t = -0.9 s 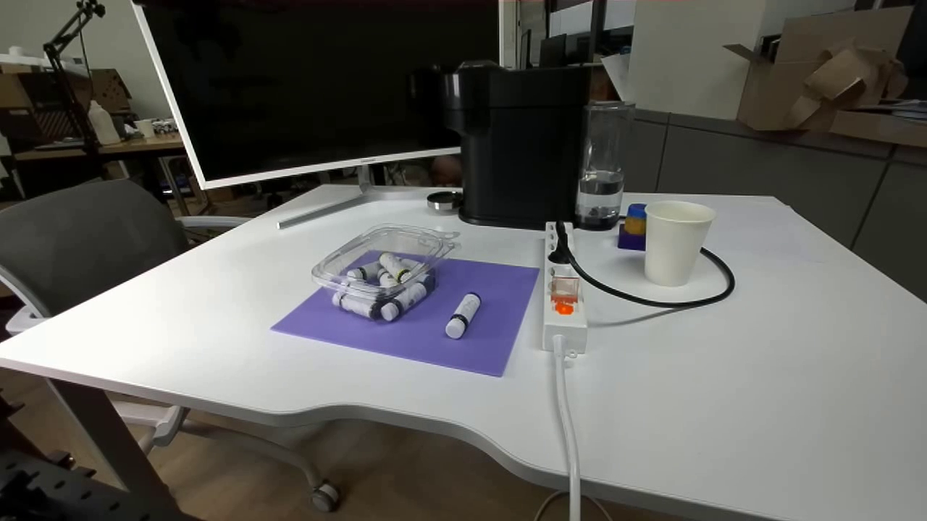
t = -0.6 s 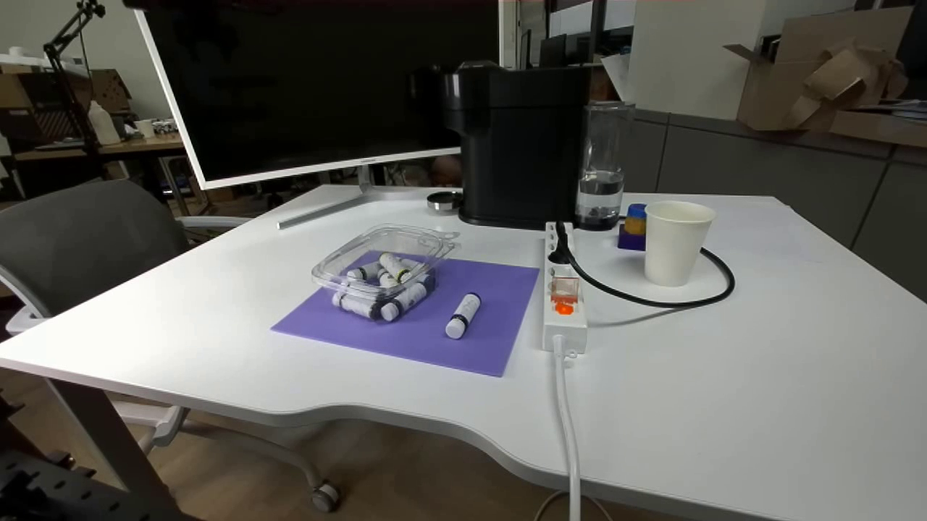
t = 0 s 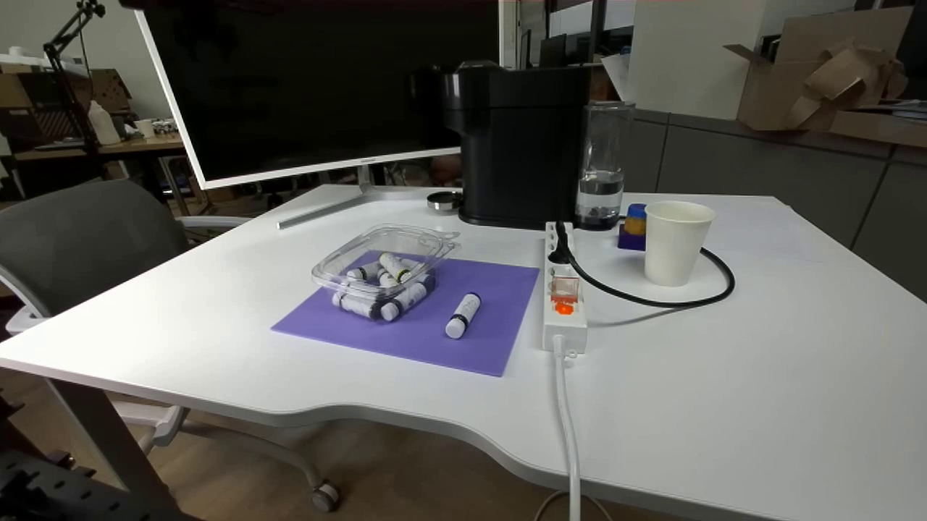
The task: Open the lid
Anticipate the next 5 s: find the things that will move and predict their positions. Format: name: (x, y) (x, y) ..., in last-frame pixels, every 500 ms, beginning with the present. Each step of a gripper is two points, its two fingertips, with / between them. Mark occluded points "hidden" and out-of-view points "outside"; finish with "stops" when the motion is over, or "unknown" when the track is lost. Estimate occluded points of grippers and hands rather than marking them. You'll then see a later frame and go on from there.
black two-finger robot gripper: outside (221, 34)/(325, 24) (274, 49)/(375, 39) (349, 87)/(440, 81) (389, 126)/(472, 126) (409, 160)/(485, 160) (427, 193)/(496, 193) (430, 213)/(494, 215) (417, 219)/(478, 227) (404, 225)/(463, 238) (385, 223)/(443, 240)

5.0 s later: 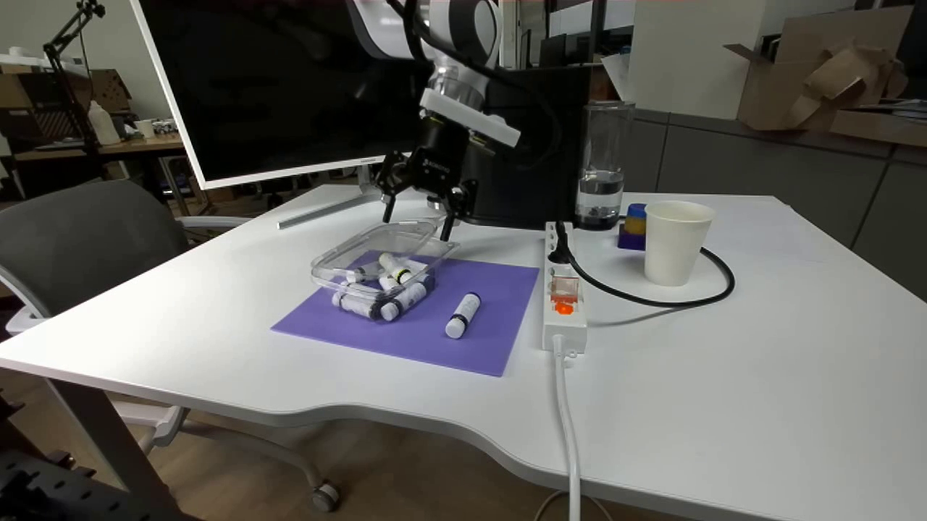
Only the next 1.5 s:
clear plastic container lid: (378, 247) (353, 226) (327, 204) (312, 250)
black two-finger robot gripper: (385, 223)/(443, 240) (365, 205)/(423, 227) (327, 174)/(384, 195) (291, 150)/(350, 169)

